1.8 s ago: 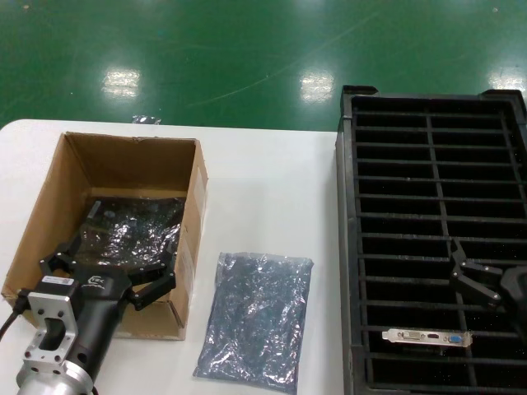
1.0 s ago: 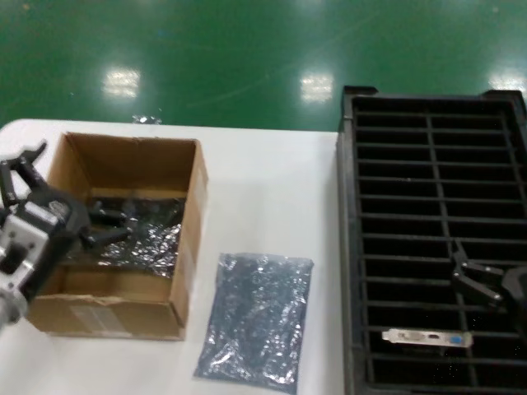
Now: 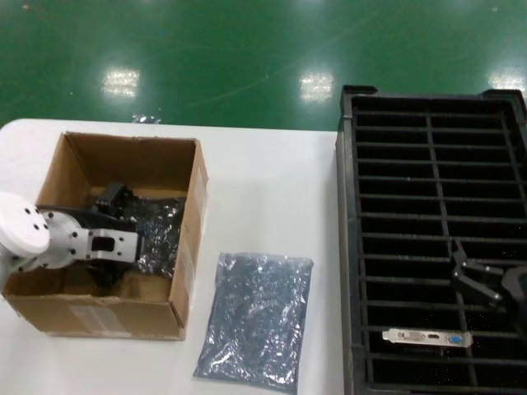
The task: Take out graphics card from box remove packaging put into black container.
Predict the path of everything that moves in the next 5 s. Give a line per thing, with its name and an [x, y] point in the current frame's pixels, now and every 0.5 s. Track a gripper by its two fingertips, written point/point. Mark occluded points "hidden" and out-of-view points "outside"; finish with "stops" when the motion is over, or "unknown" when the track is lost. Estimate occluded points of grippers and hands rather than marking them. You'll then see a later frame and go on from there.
graphics card: [128, 233] [128, 233] [130, 228] [132, 223] [134, 218] [133, 207] [127, 167] [159, 160] [194, 169] stops
translucent anti-static bag: [129, 235] [129, 235] [132, 229] [135, 224] [138, 218] [137, 207] [136, 171] [170, 165] [205, 173] stops
robot's left gripper: [134, 198]/[126, 266] [134, 201]/[123, 265] [129, 203]/[119, 255] [120, 207]/[114, 239] [116, 207]/[113, 218] [115, 187]/[114, 192] [99, 141]/[99, 145] [120, 123]/[120, 128] [163, 141]/[164, 146] stops
robot's right gripper: [452, 244]/outside [452, 244]/outside [452, 244]/outside [452, 244]/outside [452, 244]/outside [452, 244]/outside [452, 244]/outside [452, 244]/outside [454, 240]/outside [420, 216]/[507, 198] [362, 212]/[428, 184]

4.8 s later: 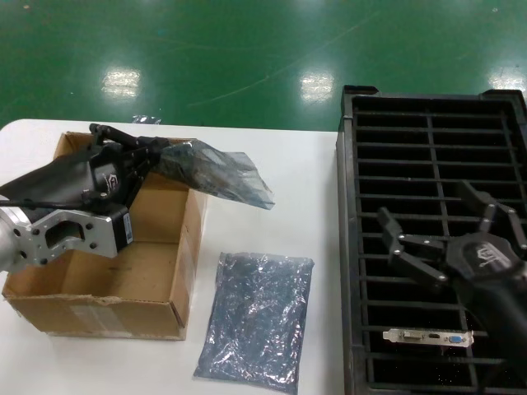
graphics card: [195, 167] [195, 168] [194, 169] [194, 169] [194, 170] [193, 170] [192, 171] [190, 174] [188, 178] [189, 181] [198, 179]
translucent anti-static bag: [207, 171] [207, 173] [206, 174] [205, 174] [204, 174] [203, 175] [202, 176] [198, 177] [194, 179] [191, 179] [191, 168]
robot's right gripper: [382, 217]/[458, 190] [331, 212]/[377, 185] [274, 224]/[295, 208] [238, 243]/[244, 237] [248, 206]/[251, 203] [230, 196]/[233, 193] [216, 201]/[220, 198] [205, 197]/[208, 194] [194, 207]/[203, 196] [182, 205]/[195, 190] [192, 195]/[199, 187]

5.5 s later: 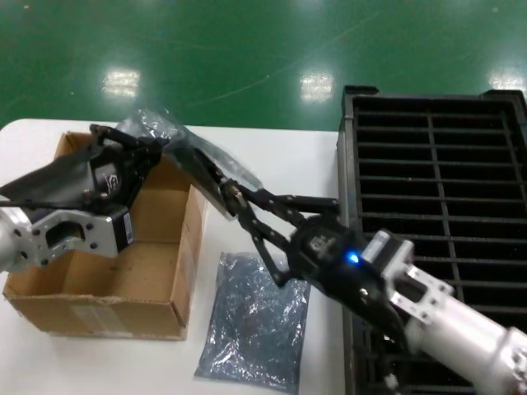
graphics card: [207, 177] [298, 211] [408, 202] [405, 235] [403, 268] [403, 284] [407, 300] [416, 331] [415, 332] [414, 313] [421, 306]
translucent anti-static bag: [192, 158] [209, 153] stops
robot's right gripper: [232, 209]/[239, 200] [334, 249]/[342, 239] [444, 241]/[453, 233] [433, 244]/[441, 235] [425, 292]/[429, 280] [440, 301]/[443, 289] [457, 327]/[457, 314] [469, 344]/[466, 330] [465, 330]/[461, 317] [463, 327]/[458, 314] [464, 309]/[459, 298]

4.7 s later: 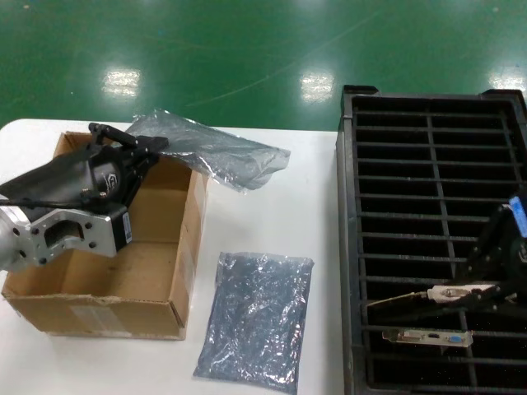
graphics card: [416, 305] [424, 306] [430, 305] [432, 305] [433, 304] [433, 303] [429, 304] [420, 312] [423, 316] stops
translucent anti-static bag: [210, 152] [210, 152] [210, 152] [210, 152] [210, 152] [210, 152] [210, 152] [210, 152] [210, 152] [266, 117] [298, 137]
robot's left gripper: [163, 141]/[163, 146] [163, 141]/[163, 146] [163, 141]/[163, 146] [163, 141]/[163, 146] [163, 141]/[163, 146] [163, 141]/[163, 146] [163, 141]/[163, 146] [163, 141]/[163, 146] [163, 141]/[163, 146] [201, 119]/[203, 124] [262, 156]/[266, 159]
robot's right gripper: [462, 311]/[458, 299] [469, 310]/[464, 299] [476, 305]/[471, 294] [475, 314]/[470, 303] [468, 302]/[463, 291] [477, 299]/[473, 288] [462, 303]/[457, 292] [450, 314]/[442, 295] [466, 325]/[446, 277] [477, 337]/[445, 260] [486, 344]/[446, 249]

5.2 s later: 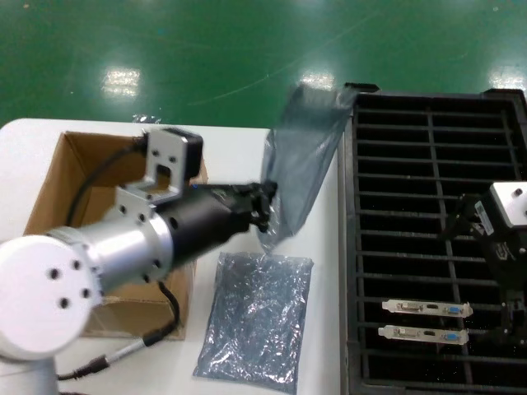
translucent anti-static bag: [301, 162] [279, 236] [256, 262] [249, 276] stops
robot's left gripper: [269, 186]/[274, 188] [261, 258]/[265, 258] [230, 253]/[244, 253] [183, 139]/[220, 166] [191, 101]/[243, 160] [218, 120]/[284, 190] [213, 136]/[288, 198] [172, 159]/[255, 202] [109, 206]/[195, 226] [80, 235]/[167, 245] [80, 235]/[167, 245]
robot's right gripper: [487, 345]/[446, 248] [487, 345]/[446, 248] [487, 345]/[446, 248] [487, 345]/[446, 248] [421, 341]/[390, 243] [308, 318]/[304, 218] [257, 267]/[290, 173] [290, 216]/[356, 151] [389, 219]/[473, 193] [441, 243]/outside [441, 243]/outside

